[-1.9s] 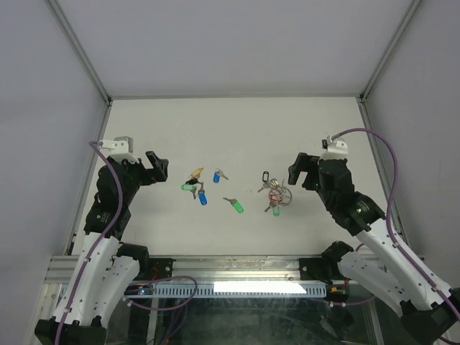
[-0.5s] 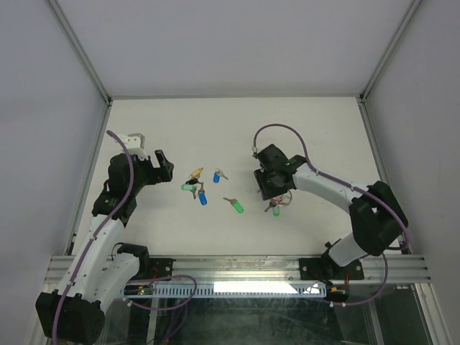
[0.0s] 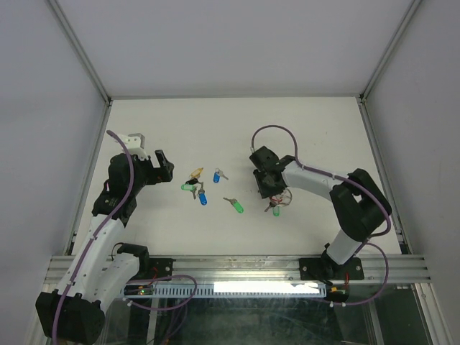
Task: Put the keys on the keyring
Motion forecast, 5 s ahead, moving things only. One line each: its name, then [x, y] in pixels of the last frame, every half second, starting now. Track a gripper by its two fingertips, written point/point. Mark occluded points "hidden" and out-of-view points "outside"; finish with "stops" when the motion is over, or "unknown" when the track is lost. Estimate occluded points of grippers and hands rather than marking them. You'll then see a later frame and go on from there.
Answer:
large metal keyring with keys: [279, 196] [277, 193] [277, 194] [272, 194] [269, 194] [267, 197] [265, 198] stops
robot's left gripper: [148, 167]/[172, 165] [149, 167]/[173, 166] [167, 166]/[188, 166] [217, 178]/[234, 185] [253, 178]/[267, 189] [267, 183]/[276, 190] [266, 185]/[272, 189] [238, 172]/[249, 176] [247, 192]/[255, 196] [253, 195]/[260, 198] [256, 195]/[262, 198]
robot's right gripper: [265, 196]/[270, 194] [266, 193]/[266, 193] [270, 189]/[270, 189] [269, 185]/[269, 185] [272, 183]/[272, 183] [273, 181]/[273, 181] [275, 181]/[275, 181] [276, 192]/[280, 194] [273, 195]/[277, 198] [268, 195]/[272, 198] [267, 198]/[268, 198]

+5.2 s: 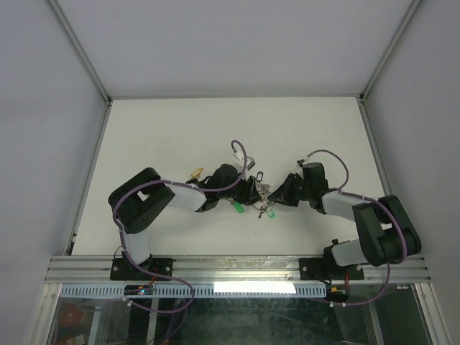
large metal keyring with keys: [263, 198] [266, 194] [264, 187] [264, 186] [264, 186] [264, 187] [262, 186] [249, 178] [248, 179] [249, 185] [248, 187]
robot's left gripper: [255, 195]/[261, 198] [249, 169]/[267, 185] [241, 180]/[250, 208] [251, 189]/[253, 208] [262, 194]/[262, 203] [264, 193]/[264, 194] [257, 187]/[257, 188] [244, 175]/[245, 176] [243, 174]/[243, 175] [240, 183]/[240, 184] [240, 185]/[240, 187]
robot's right gripper: [269, 197]/[269, 198] [272, 190]/[272, 191] [271, 181]/[272, 182] [271, 181]/[271, 181] [270, 181]/[271, 182] [271, 181]/[271, 181] [284, 166]/[294, 170] [290, 167]/[302, 169] [273, 171]/[280, 170] [273, 179]/[278, 167] [259, 186]/[261, 178]

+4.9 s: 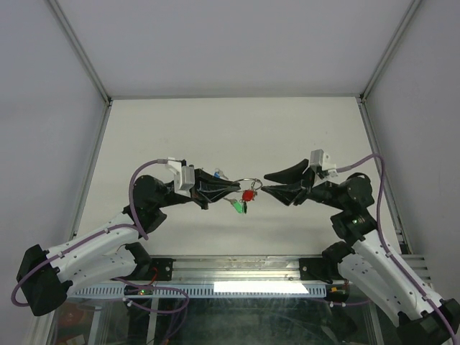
large metal keyring with keys: [249, 187] [247, 188] [245, 180] [249, 180] [252, 183] [250, 188] [246, 192] [245, 193] [244, 192] [242, 185] [232, 167]
robot's left gripper: [240, 184]/[240, 186] [241, 187]/[241, 188] [236, 177]/[238, 186] [202, 159]/[213, 174] [207, 166]/[217, 180] [225, 172]/[232, 188] [240, 172]/[244, 188] [246, 178]/[247, 188] [244, 187]/[244, 188] [238, 178]/[239, 179] [229, 163]/[230, 164]
robot's right gripper: [261, 185]/[263, 176] [252, 191]/[253, 185] [255, 179]/[255, 179] [258, 178]/[258, 178] [267, 178]/[267, 178] [261, 188]/[261, 188] [257, 191]/[257, 190] [254, 192]/[254, 192] [253, 193]/[253, 193] [253, 197]/[260, 178] [252, 195]/[267, 183]

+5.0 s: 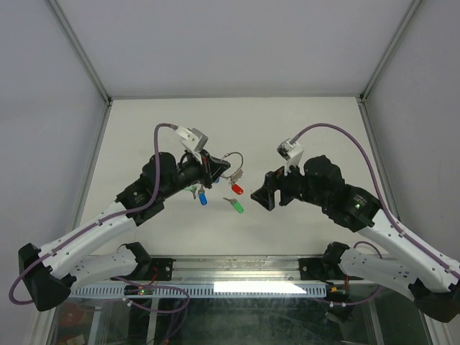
large metal keyring with keys: [231, 166] [230, 163] [230, 162] [231, 164] [233, 169] [236, 176] [236, 179] [236, 179] [236, 178] [233, 174] [232, 172]
robot's left gripper: [229, 164]/[230, 164] [227, 160]/[228, 161] [228, 159]/[229, 160] [227, 157]/[228, 158] [231, 166]/[232, 168] [233, 173]/[234, 174] [234, 173]/[234, 175] [234, 173]/[234, 175] [234, 173]/[234, 175] [229, 168]/[230, 169] [228, 165]/[229, 167]
robot's right gripper: [252, 195]/[267, 184] [256, 182]/[263, 178] [240, 184]/[244, 182] [246, 192]/[253, 187] [247, 191]/[257, 179] [246, 194]/[254, 179] [251, 193]/[257, 181] [246, 193]/[251, 183] [249, 189]/[253, 180] [245, 192]/[248, 186] [236, 190]/[237, 188]

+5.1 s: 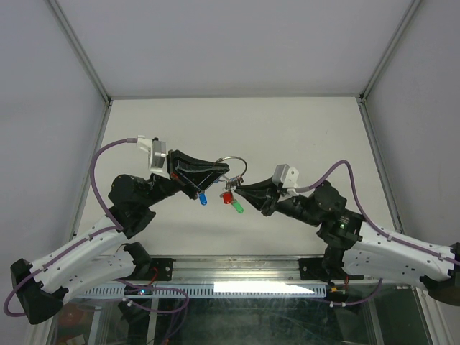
robot's right gripper: [234, 189]/[235, 188] [232, 191]/[233, 189] [246, 183]/[248, 180] [243, 182]/[246, 178] [240, 183]/[243, 178] [241, 181]/[244, 177] [243, 178]/[245, 174] [241, 177]/[245, 172] [244, 183]/[249, 174] [240, 183]/[243, 177] [239, 180]/[242, 174]

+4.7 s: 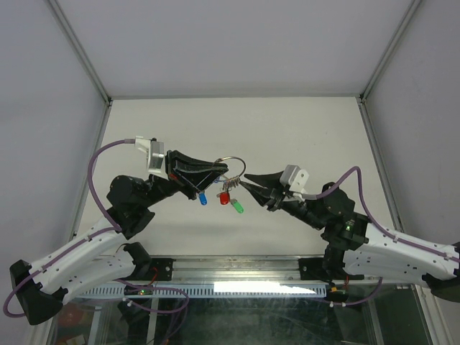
robot's right gripper: [240, 181]/[243, 175] [238, 178]/[242, 172] [236, 176]/[240, 171] [240, 172]/[244, 168] [241, 173]/[246, 167] [240, 173]/[244, 167] [235, 174]/[241, 167] [235, 174]/[239, 168] [237, 172]/[237, 172] [246, 169]/[246, 169] [251, 164]/[251, 164]

